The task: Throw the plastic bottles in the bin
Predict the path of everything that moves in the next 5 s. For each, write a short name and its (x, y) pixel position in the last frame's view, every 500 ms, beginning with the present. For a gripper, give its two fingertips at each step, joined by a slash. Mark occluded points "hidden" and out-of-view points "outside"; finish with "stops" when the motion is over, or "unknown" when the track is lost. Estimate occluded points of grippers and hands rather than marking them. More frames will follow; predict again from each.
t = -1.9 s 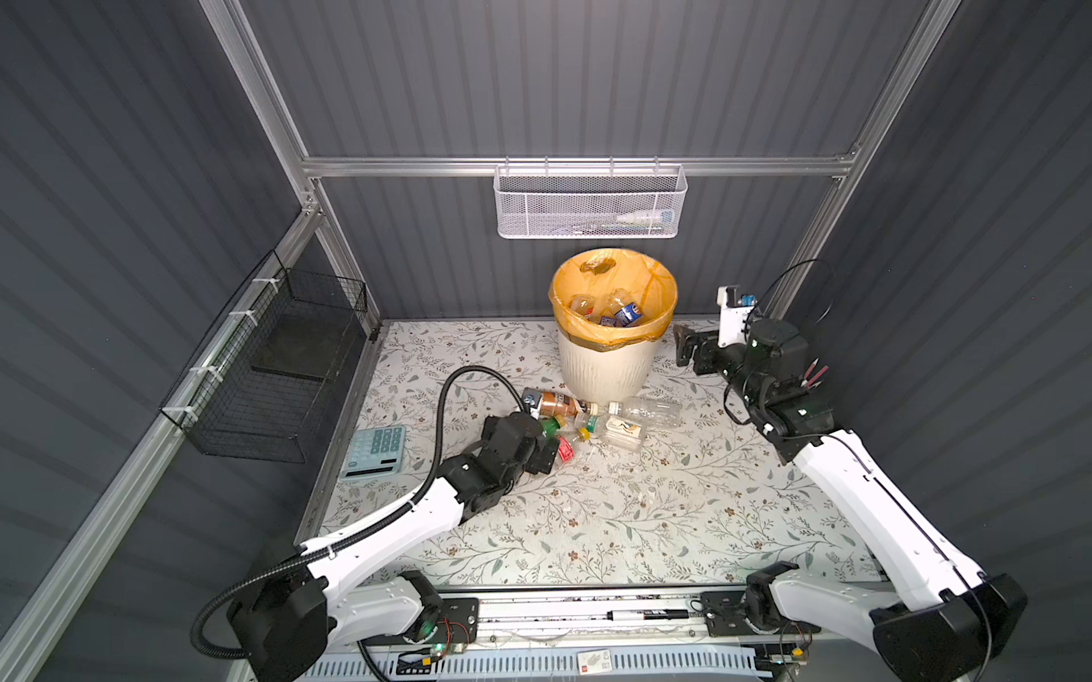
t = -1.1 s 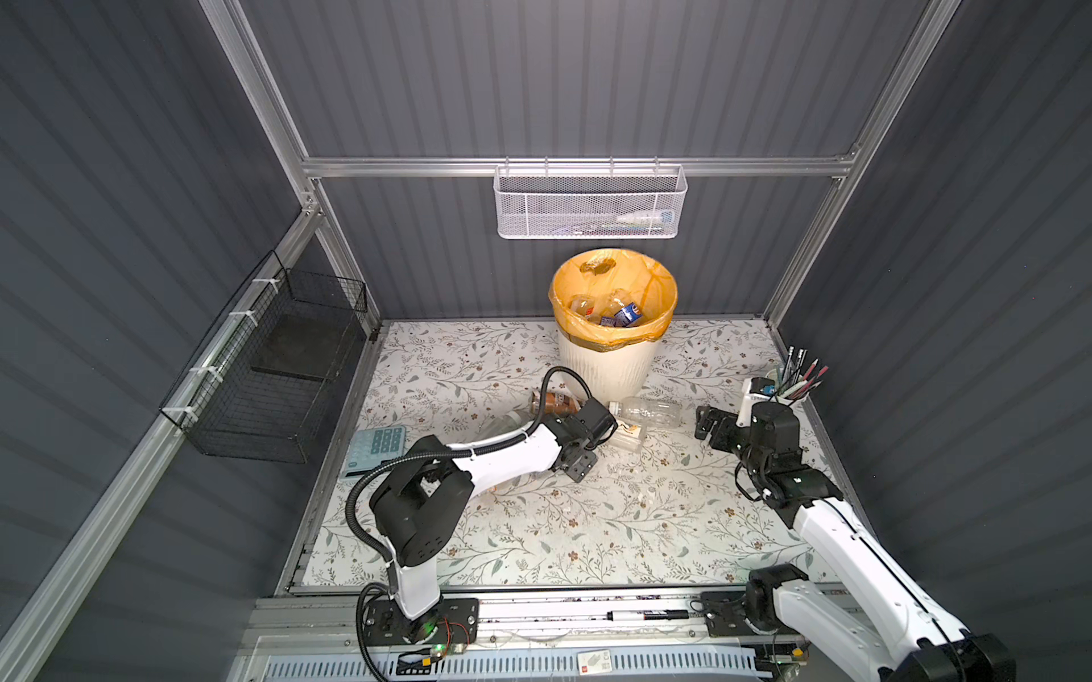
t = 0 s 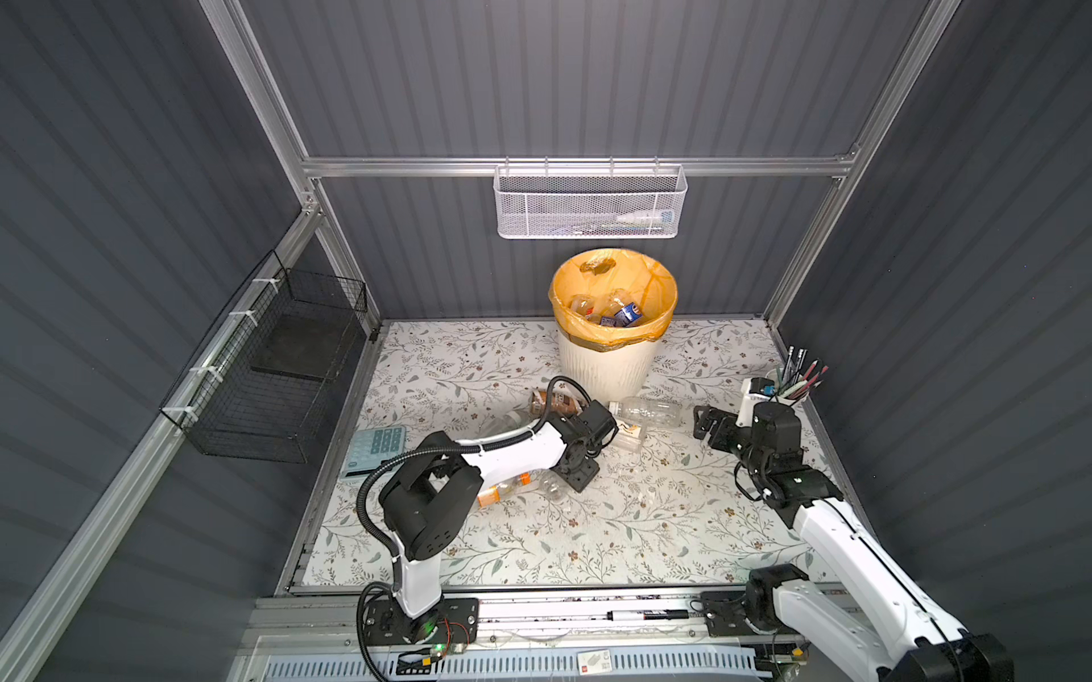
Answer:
red-label bottle with yellow cap: (565, 471) (565, 472) (569, 458) (575, 358) hidden (614, 312) stops
left gripper: (561, 469)/(582, 488) (562, 471)/(582, 490) (566, 454)/(587, 471) (562, 357)/(587, 370) (605, 295)/(640, 298) (564, 332)/(597, 332) (517, 402)/(543, 404) (445, 400)/(479, 409) (419, 392)/(452, 403) stops
right gripper: (696, 407)/(696, 436) (696, 407)/(696, 436) (698, 406)/(698, 435) (703, 402)/(703, 431) (703, 402)/(704, 431) (689, 410)/(694, 439) (640, 416)/(648, 443) (567, 447)/(583, 479) (495, 478)/(514, 512) (476, 484)/(490, 518) (477, 484)/(491, 518)

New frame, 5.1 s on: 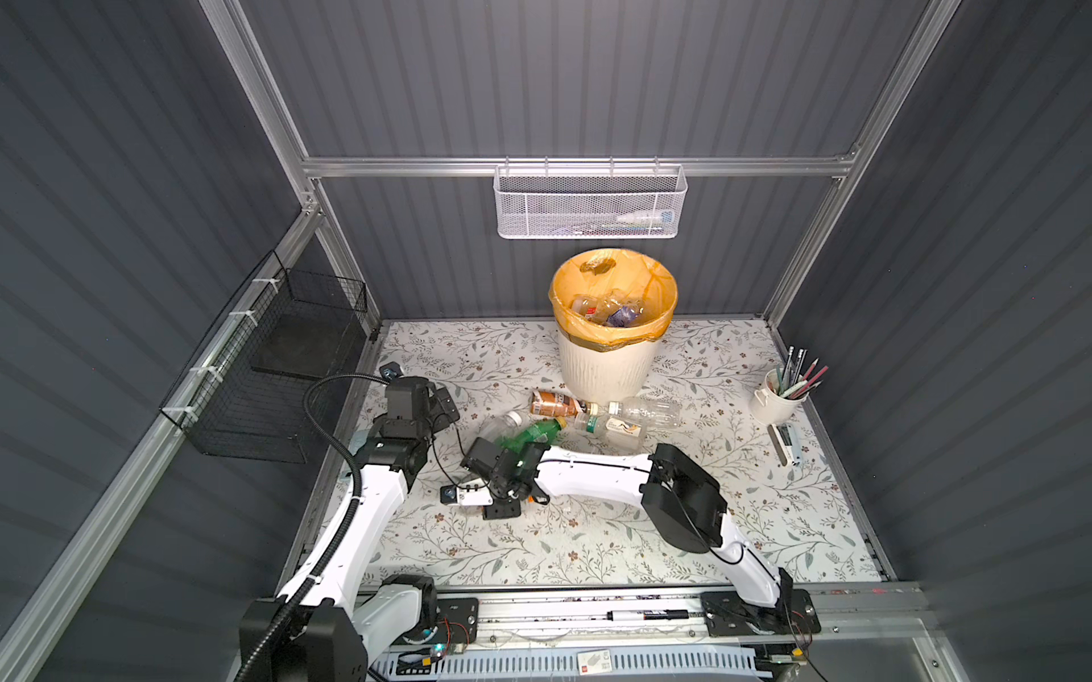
orange-label bottle with orange cap: (497, 494) hidden (591, 362) (592, 342) (593, 321) (594, 310) stops
green bottle with yellow cap: (532, 440) (532, 440) (532, 440) (532, 440) (532, 440) (532, 440) hidden hidden (537, 455) hidden (585, 247)
left gripper: (418, 387)/(450, 397) (426, 386)/(459, 396) (440, 390)/(473, 398) (459, 399)/(492, 407) (478, 409)/(510, 416) (521, 430)/(541, 447) (543, 452)/(560, 474) (540, 448)/(557, 468) (538, 438)/(553, 459) (545, 375)/(561, 393) (559, 271)/(587, 275)
right gripper: (478, 484)/(491, 518) (529, 432)/(551, 440) (589, 377)/(611, 366) (616, 375)/(630, 381) (643, 373)/(649, 395) (666, 386)/(666, 418) (681, 403)/(678, 434) stops

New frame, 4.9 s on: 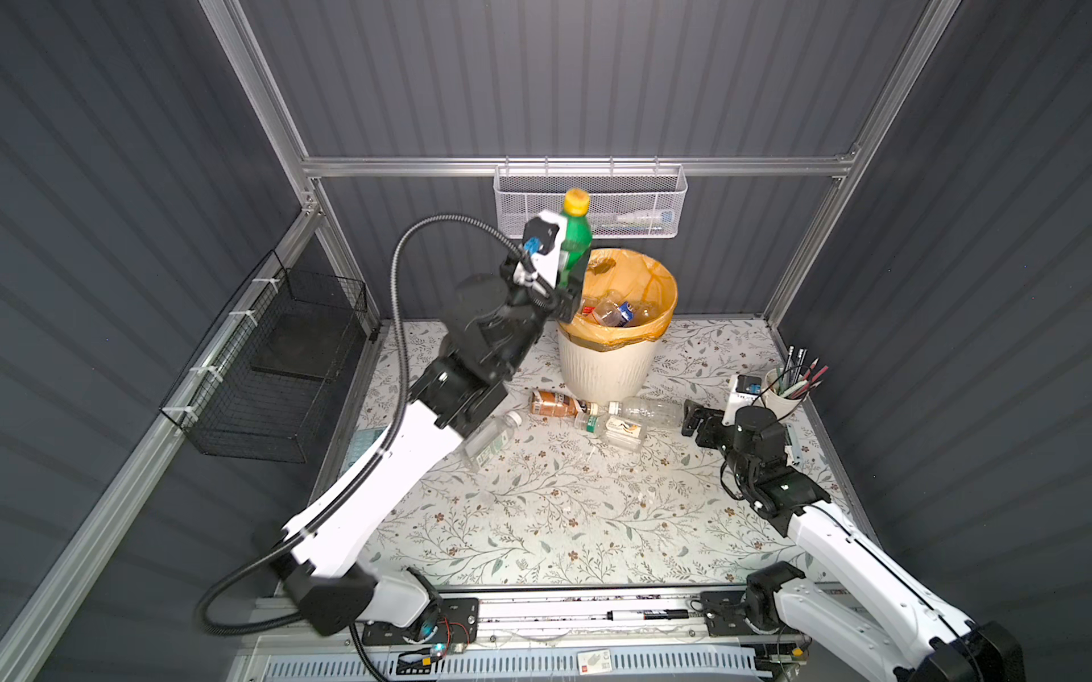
green bottle with yellow cap: (575, 240) (612, 266) (642, 286) stops
cream-label bottle with green neck band: (616, 431) (616, 431) (616, 431) (616, 431) (613, 433) (610, 437) (630, 399) (722, 336) (650, 234) (598, 302) (591, 306)
left gripper: (558, 268)/(585, 273) (563, 280)/(594, 280) (557, 311)/(589, 308) (508, 382)/(539, 383) (461, 409)/(522, 409) (452, 414)/(520, 414) (453, 415)/(521, 415) (457, 416)/(524, 416) (461, 418)/(529, 419) stops
right gripper: (688, 401)/(684, 433) (684, 403)/(682, 435) (676, 404)/(676, 436) (623, 414)/(631, 442) (594, 430)/(610, 455) (594, 440)/(611, 464) (620, 416)/(642, 420) (694, 356)/(737, 353) (633, 263)/(664, 256) (619, 334)/(632, 362) (636, 390)/(650, 418)

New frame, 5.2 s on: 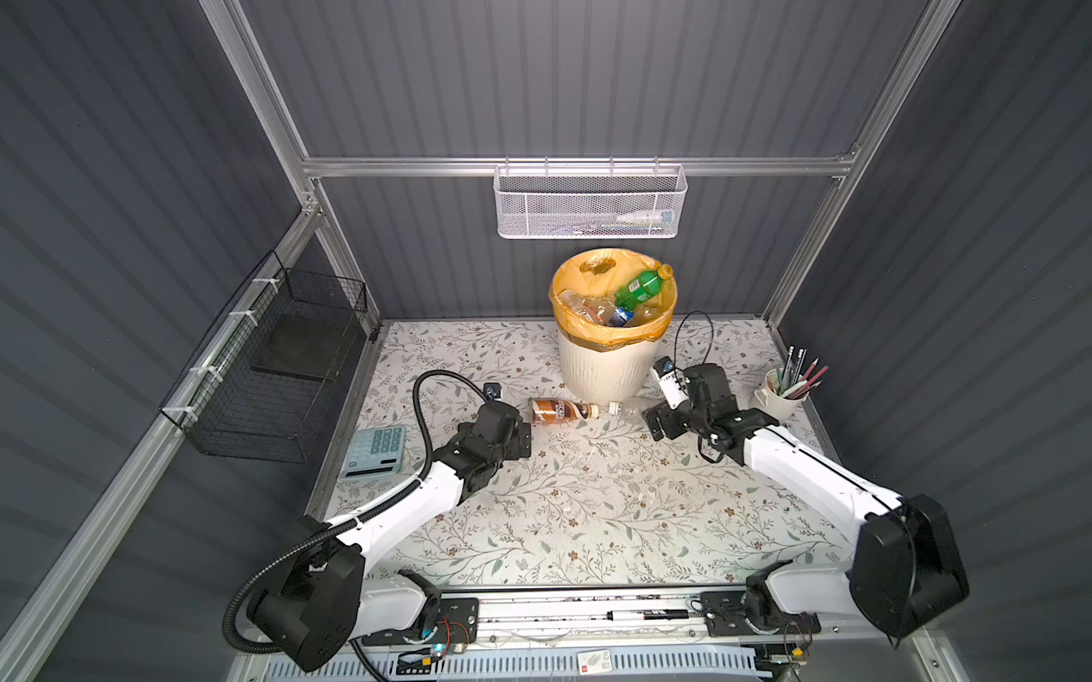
clear bottle with blue-white cap: (647, 411) hidden hidden hidden (699, 290) (661, 265) (606, 281) (598, 280) stops
left gripper: (462, 425)/(529, 426) (463, 427)/(529, 428) (464, 429)/(530, 431) (465, 430)/(531, 431) (466, 430)/(532, 431) (466, 431)/(532, 433) (465, 433)/(530, 435) (462, 434)/(529, 435) (448, 438)/(519, 436) (437, 449)/(510, 447) (437, 450)/(510, 449)
right gripper: (643, 413)/(657, 440) (622, 425)/(640, 447) (623, 431)/(643, 452) (648, 391)/(674, 403) (683, 316)/(718, 317) (663, 293)/(691, 306) (637, 324)/(650, 351) (645, 377)/(654, 406) (581, 427)/(596, 451) (551, 430)/(570, 448) (544, 432)/(566, 448)

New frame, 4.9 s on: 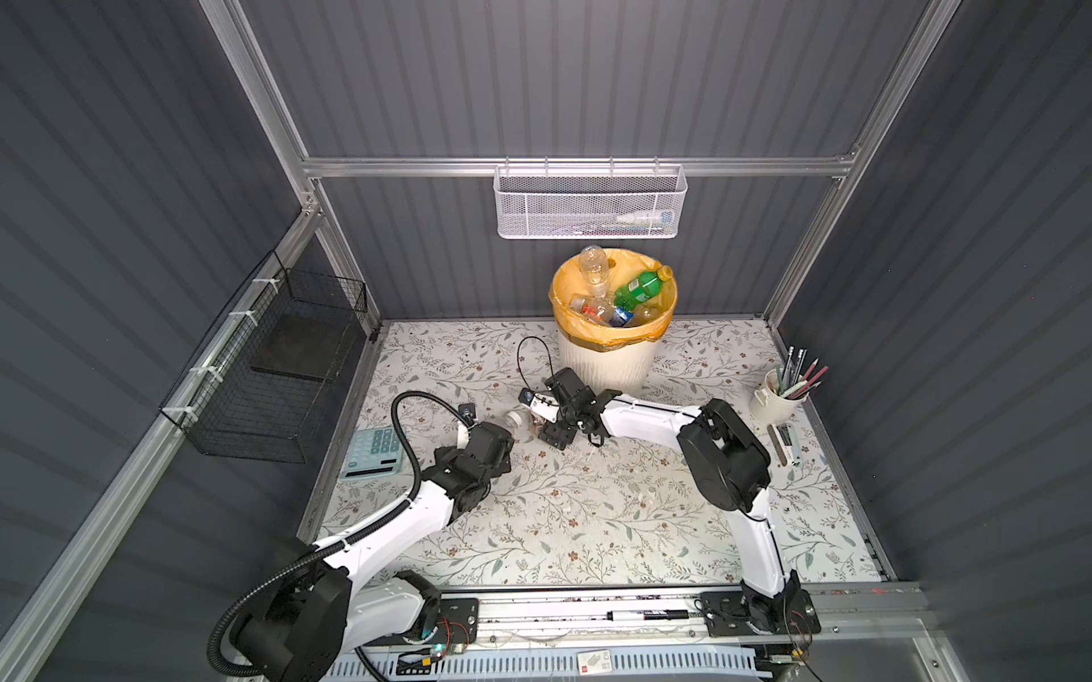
brown tea bottle: (555, 418) (571, 411) (635, 327) (637, 249) (622, 303) stops
clear square bottle with white cap: (491, 436) (491, 436) (491, 436) (491, 436) (491, 436) hidden hidden hidden hidden (619, 309) (616, 307)
left gripper: (437, 450)/(510, 448) (439, 450)/(512, 450) (442, 450)/(514, 452) (445, 446)/(517, 448) (447, 442)/(517, 445) (490, 439)/(520, 455) (491, 442)/(515, 452) (491, 418)/(515, 429) (526, 368)/(549, 380) (566, 315)/(587, 327) (542, 306)/(572, 312)
right gripper: (541, 433)/(563, 448) (566, 420)/(590, 438) (624, 344)/(654, 334) (624, 263)/(655, 261) (637, 293)/(649, 320) (681, 347)/(681, 382) (703, 392)/(698, 426) stops

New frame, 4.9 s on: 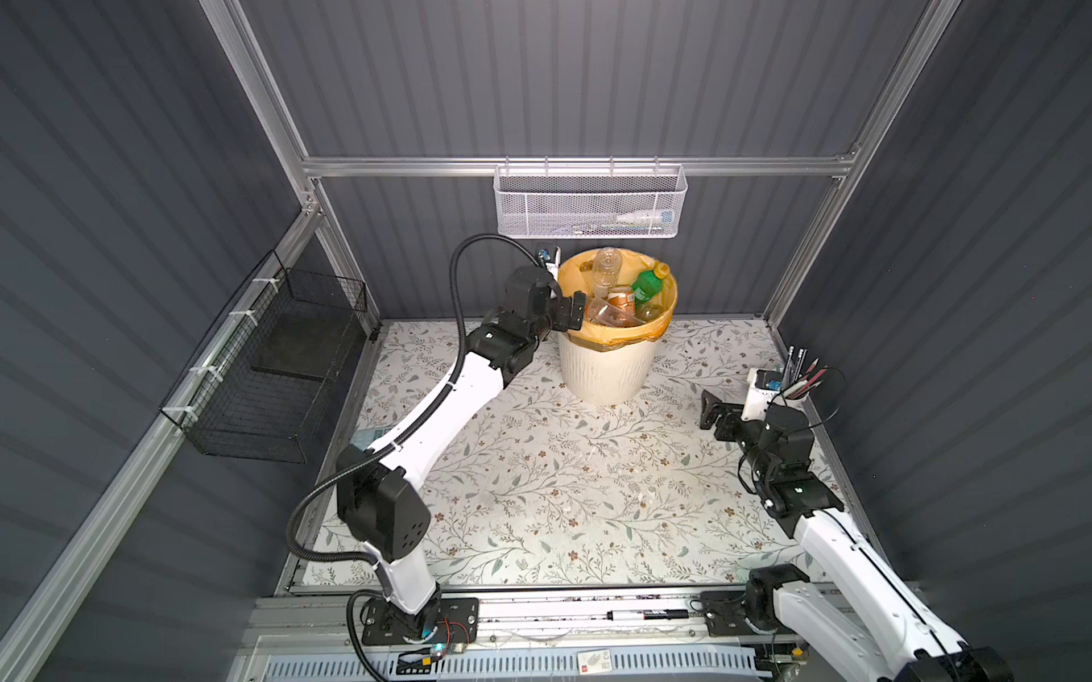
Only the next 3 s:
left gripper: (563, 290)/(585, 297) (484, 352)/(535, 354) (424, 404)/(493, 400) (403, 433)/(466, 425) stops

